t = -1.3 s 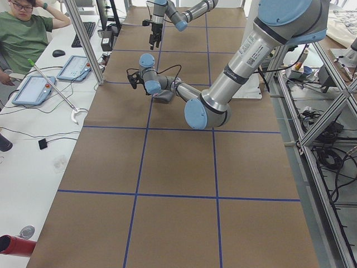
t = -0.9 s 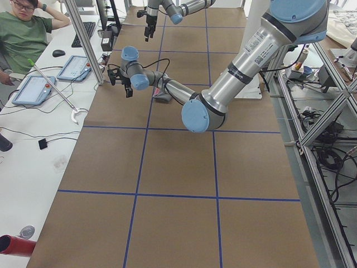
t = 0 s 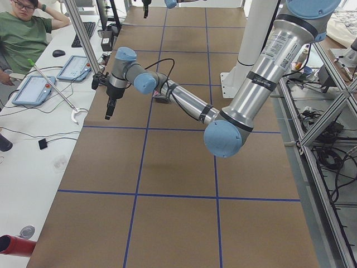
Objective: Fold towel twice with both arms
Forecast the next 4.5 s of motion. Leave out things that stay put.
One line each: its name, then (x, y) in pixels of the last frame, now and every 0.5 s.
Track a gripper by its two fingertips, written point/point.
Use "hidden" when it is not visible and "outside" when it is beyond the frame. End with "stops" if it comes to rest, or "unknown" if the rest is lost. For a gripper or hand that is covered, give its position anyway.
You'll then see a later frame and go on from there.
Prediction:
robot's left gripper: (108, 119)/(110, 108) (110, 138)/(115, 128) (123, 175)/(131, 163) (142, 189)/(148, 171) (152, 184)/(157, 165) (157, 185)/(161, 166) (159, 187)/(163, 168) (161, 188)/(165, 169) (163, 192)/(166, 172) (165, 196)/(167, 176)
robot's right gripper: (146, 19)/(146, 10) (155, 26)/(153, 17) (160, 22)/(159, 15) (163, 12)/(163, 9) (163, 10)/(164, 7) (168, 10)/(169, 7) (175, 7)/(175, 4) (175, 7)/(175, 2) stops

